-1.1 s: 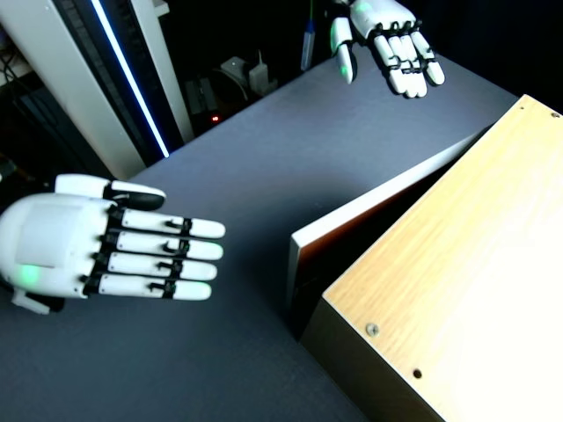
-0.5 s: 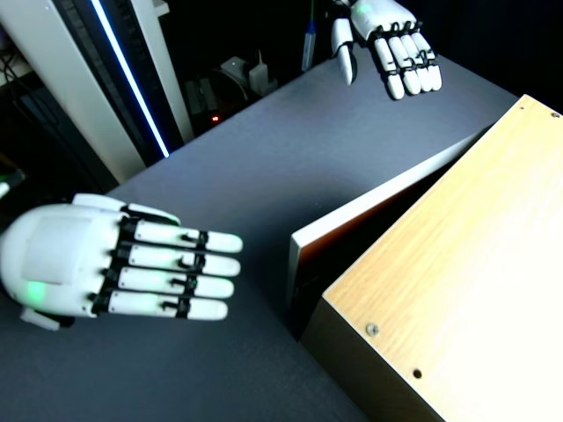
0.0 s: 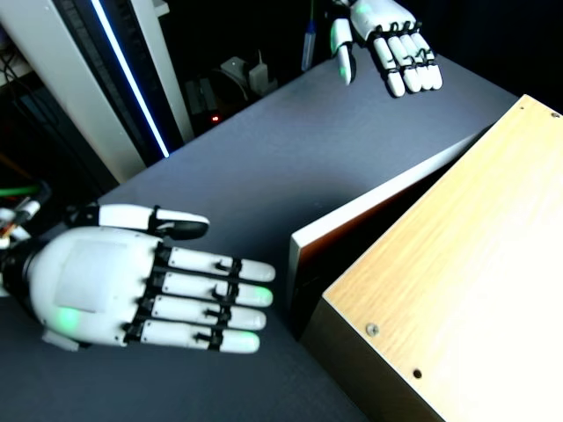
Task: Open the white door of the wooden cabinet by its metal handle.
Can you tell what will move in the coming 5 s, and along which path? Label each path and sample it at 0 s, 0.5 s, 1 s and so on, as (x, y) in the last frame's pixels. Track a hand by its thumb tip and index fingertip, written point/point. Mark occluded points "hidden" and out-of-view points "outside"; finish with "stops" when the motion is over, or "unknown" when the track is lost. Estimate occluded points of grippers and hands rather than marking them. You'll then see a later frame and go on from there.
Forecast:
white cabinet door with brown inner face: (375, 235) (375, 235) (370, 225) (365, 215) (362, 203) (359, 190) (360, 170) (366, 157) (373, 146) (381, 139) (390, 132)
left robot hand: (208, 225)/(274, 273) (225, 234)/(294, 284) (227, 219)/(298, 262) (227, 203)/(300, 239) (220, 181)/(294, 205) (213, 159)/(287, 173) (210, 138)/(282, 143) (220, 121)/(292, 117) (233, 105)/(306, 92) (251, 89)/(316, 73) (268, 72)/(325, 54)
right robot hand: (347, 83)/(399, 95) (349, 84)/(401, 96) (349, 84)/(401, 96) (349, 83)/(400, 96) (349, 83)/(401, 95) (350, 83)/(402, 95) (352, 83)/(403, 95) (353, 80)/(410, 92) (355, 77)/(419, 89) (366, 72)/(424, 84) (378, 66)/(430, 78)

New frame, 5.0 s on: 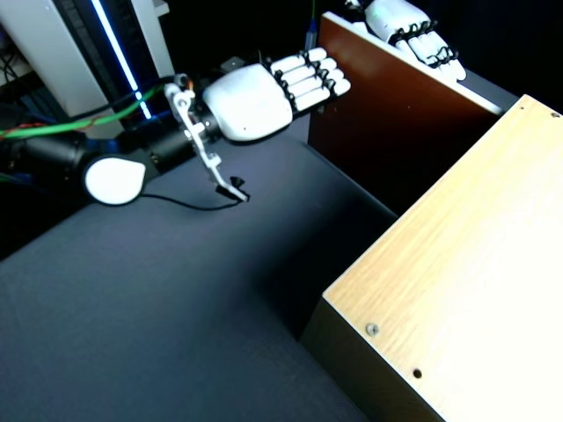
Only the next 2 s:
left robot hand: (268, 72)/(325, 54) (270, 70)/(326, 51) (249, 101)/(322, 92) (209, 144)/(277, 154) (174, 157)/(233, 180)
right robot hand: (378, 66)/(430, 78) (378, 66)/(430, 78) (375, 63)/(427, 78) (369, 53)/(423, 69) (366, 42)/(420, 59)

